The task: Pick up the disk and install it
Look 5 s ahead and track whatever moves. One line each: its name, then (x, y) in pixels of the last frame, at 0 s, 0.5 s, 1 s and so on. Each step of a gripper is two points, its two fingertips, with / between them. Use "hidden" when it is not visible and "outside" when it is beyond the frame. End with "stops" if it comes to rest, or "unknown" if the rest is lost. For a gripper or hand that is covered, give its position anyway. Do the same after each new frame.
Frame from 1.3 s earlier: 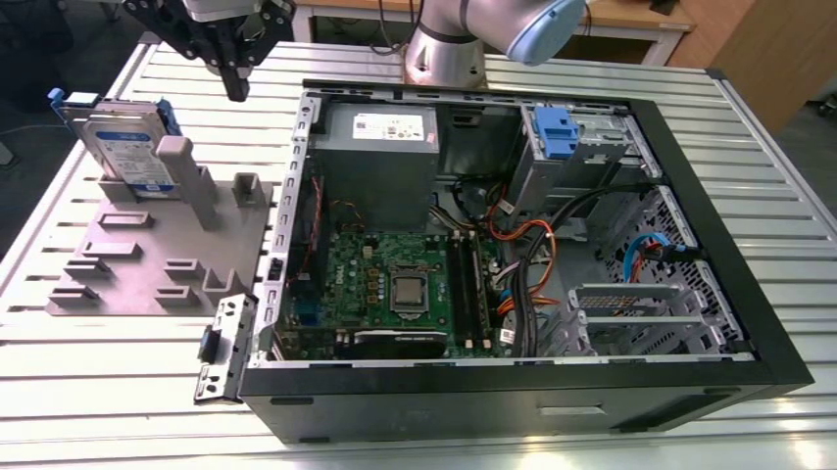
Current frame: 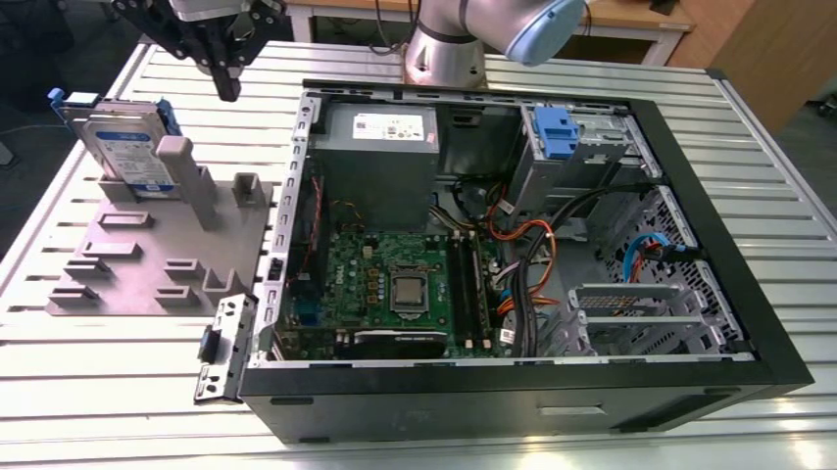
gripper: (239, 98)/(238, 98) (232, 98)/(232, 98) (222, 98)/(221, 98) (221, 98)/(220, 98) (219, 98)/(219, 98) (216, 98)/(215, 98) stops

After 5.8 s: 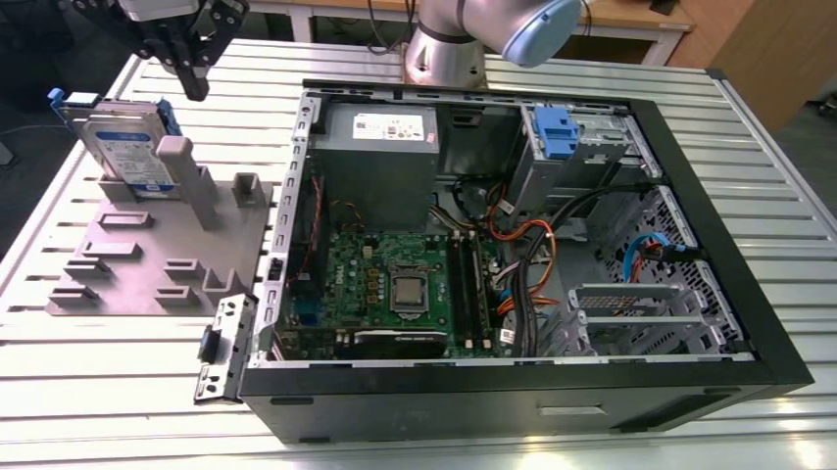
gripper: (207, 98)/(207, 98) (207, 99)/(206, 99) (206, 99)/(206, 99) (206, 99)/(205, 99) (205, 99)/(205, 99) (204, 100)/(204, 100) (202, 99)/(202, 98) (198, 95)/(197, 95) (190, 95)/(189, 95) stops

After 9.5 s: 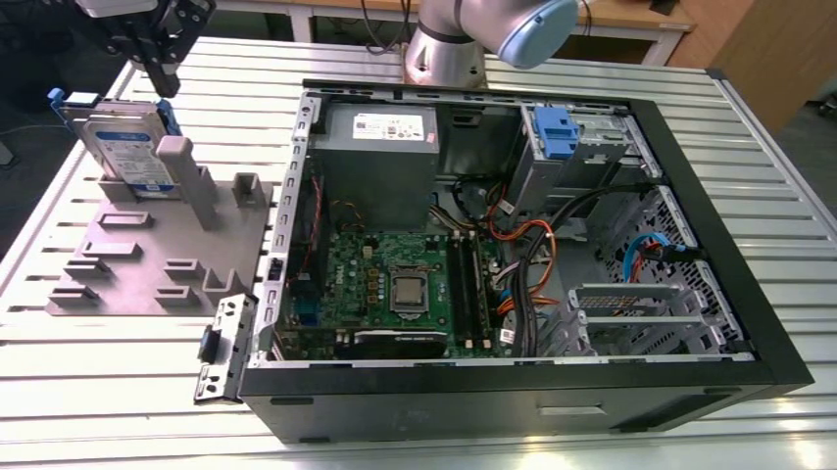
gripper: (178, 95)/(177, 95) (172, 93)/(171, 93) (163, 92)/(163, 92) (159, 92)/(159, 91) (155, 91)/(154, 91) (149, 91)/(148, 91) (147, 91)/(146, 91) stops

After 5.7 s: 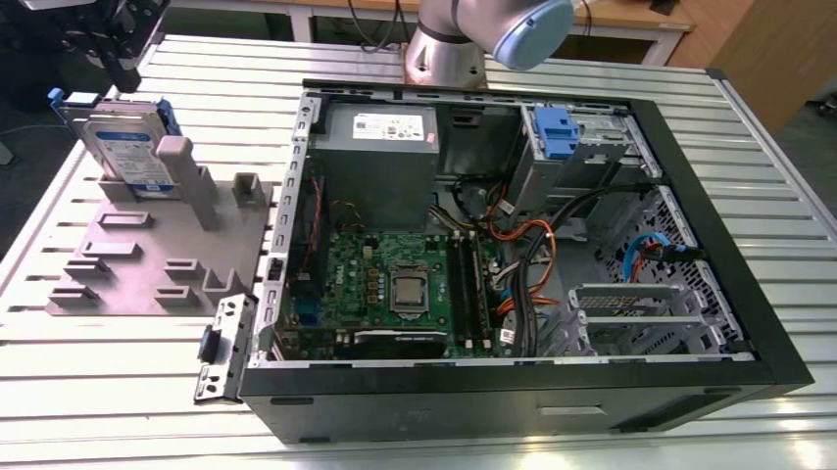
gripper: (138, 90)/(137, 90) (131, 89)/(130, 88) (126, 88)/(125, 87) (125, 88)/(124, 87) (124, 87)/(123, 87) (122, 87)/(121, 87) (119, 87)/(118, 87) (115, 87)/(114, 87) (105, 83)/(104, 83) (90, 82)/(89, 82) (78, 85)/(78, 85)

